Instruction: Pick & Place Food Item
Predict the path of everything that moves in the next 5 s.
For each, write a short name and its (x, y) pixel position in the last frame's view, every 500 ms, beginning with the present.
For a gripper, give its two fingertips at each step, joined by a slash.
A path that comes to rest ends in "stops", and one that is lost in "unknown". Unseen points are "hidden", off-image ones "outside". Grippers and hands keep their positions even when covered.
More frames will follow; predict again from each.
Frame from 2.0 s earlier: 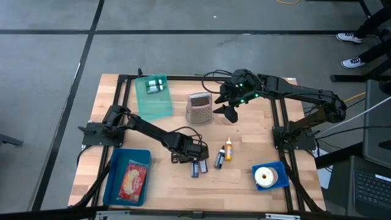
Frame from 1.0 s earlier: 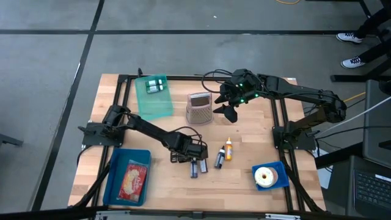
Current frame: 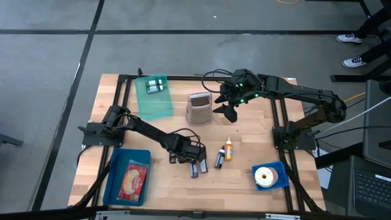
blue food coloring bottle: (194, 168) (194, 160) (180, 135) (153, 100) (149, 91) (154, 93) stops
robot's left gripper: (191, 160)/(195, 159) (194, 154)/(198, 154) (180, 123)/(184, 125) (154, 88)/(157, 91) (154, 84)/(155, 87) (161, 92)/(161, 95) (162, 92)/(162, 95) (162, 80)/(165, 87) (172, 82)/(178, 84) (182, 116)/(189, 117) (196, 141)/(203, 140)
robot's right gripper: (213, 111)/(214, 103) (213, 110)/(214, 102) (212, 108)/(213, 101) (210, 102)/(213, 95) (210, 93)/(214, 87) (210, 92)/(214, 88) (210, 92)/(214, 88) (210, 93)/(214, 88) (210, 95)/(213, 89) (210, 102)/(212, 95) (240, 92)/(240, 82)

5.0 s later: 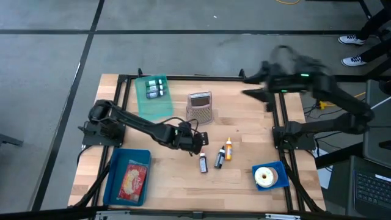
purple food coloring bottle: (203, 163) (203, 163) (203, 163) (203, 163) (203, 163) (204, 164) (204, 166) (209, 161) (216, 151) (204, 140) (168, 125)
robot's left gripper: (196, 141)/(203, 140) (200, 132)/(207, 131) (204, 137)/(211, 137) (198, 145)/(205, 145) (198, 153)/(205, 151) (201, 153)/(208, 151) (202, 160)/(209, 159) (201, 161)/(206, 160) (214, 146)/(218, 145) (208, 127)/(212, 128) (170, 117)/(173, 119)
robot's right gripper: (240, 92)/(240, 82) (281, 89)/(278, 81) (283, 87)/(281, 79) (281, 87)/(281, 77) (282, 96)/(280, 85) (282, 99)/(280, 88) (282, 98)/(280, 87) (282, 98)/(280, 86) (282, 95)/(280, 84) (282, 91)/(281, 80) (275, 89)/(274, 78)

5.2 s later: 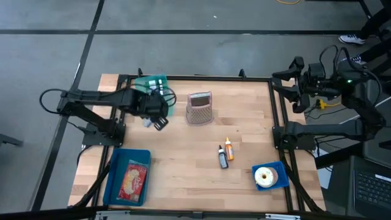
purple food coloring bottle: (152, 119) (148, 98) (151, 98) (154, 97) stops
robot's left gripper: (156, 111)/(159, 114) (154, 93)/(156, 97) (160, 99)/(161, 103) (162, 96)/(163, 100) (162, 89)/(163, 98) (172, 84)/(180, 89) (168, 103)/(176, 106) (195, 137)/(203, 135) (220, 149)/(227, 148) (219, 149)/(227, 149) (215, 150)/(223, 149)
robot's right gripper: (271, 86)/(271, 75) (265, 84)/(264, 74) (272, 82)/(271, 72) (272, 82)/(271, 72) (272, 82)/(271, 72) (272, 86)/(270, 75) (273, 95)/(270, 83) (275, 106)/(270, 94) (279, 113)/(271, 102) stops

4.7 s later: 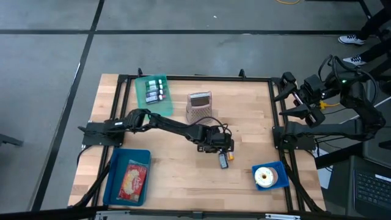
black food coloring bottle: (222, 158) (223, 159) (223, 160) (223, 161) (223, 163) (227, 160) (226, 153) (201, 136) (166, 115) (149, 106) (152, 107)
robot's left gripper: (218, 150)/(226, 150) (216, 150)/(223, 150) (216, 152)/(224, 152) (217, 155)/(224, 154) (219, 156)/(225, 156) (226, 153)/(230, 152) (234, 145)/(238, 146) (212, 123)/(215, 126) (167, 99)/(170, 103) (158, 103)/(160, 107) (159, 107)/(162, 110)
robot's right gripper: (279, 113)/(271, 102) (279, 113)/(271, 102) (279, 113)/(271, 102) (279, 113)/(271, 102) (279, 113)/(271, 102) (278, 114)/(271, 102) (276, 108)/(269, 97) (268, 99)/(263, 87) (260, 94)/(256, 83) (257, 91)/(253, 80) (257, 91)/(254, 81)

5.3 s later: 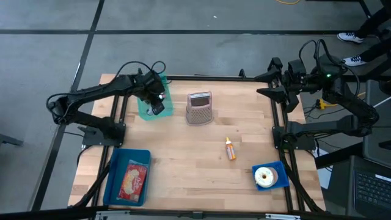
pink box grater: (199, 109) (199, 109) (199, 109) (199, 109) (200, 110) (201, 111) (205, 118) stops
robot's left gripper: (160, 101)/(162, 104) (155, 100)/(157, 103) (159, 100)/(159, 104) (160, 97)/(161, 102) (169, 92)/(171, 99) (189, 105)/(191, 111) (196, 117)/(200, 123) (197, 118)/(202, 123) (204, 131)/(209, 135) (202, 137)/(207, 140) (201, 137)/(205, 140)
robot's right gripper: (257, 90)/(253, 79) (257, 90)/(253, 79) (257, 90)/(253, 79) (254, 90)/(251, 80) (252, 90)/(249, 80) (266, 86)/(261, 75) (278, 88)/(272, 76) (281, 95)/(273, 83) (286, 100)/(277, 88) (278, 107)/(269, 101) (252, 117)/(248, 110)

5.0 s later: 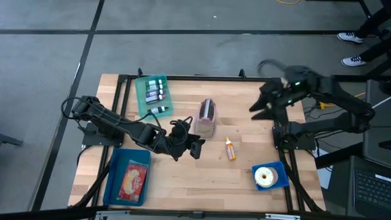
orange food coloring bottle: (230, 150) (230, 150) (230, 150) (230, 150) (230, 150) (230, 150) (230, 150) (227, 151) (224, 142) (224, 119) (228, 105)
robot's left gripper: (201, 137)/(205, 140) (200, 134)/(204, 138) (201, 132)/(205, 136) (202, 132)/(206, 137) (203, 129)/(207, 133) (203, 130)/(207, 134) (203, 130)/(207, 135) (203, 131)/(207, 135) (203, 130)/(208, 134) (220, 111)/(223, 114) (222, 105)/(225, 108)
robot's right gripper: (252, 117)/(248, 110) (247, 138)/(244, 132) (258, 133)/(263, 127) (244, 141)/(249, 139) (237, 140)/(243, 139) (228, 142)/(233, 141) (224, 143)/(229, 142) (224, 143)/(226, 142) (217, 134)/(217, 134) (220, 109)/(220, 107) (222, 92)/(223, 90)

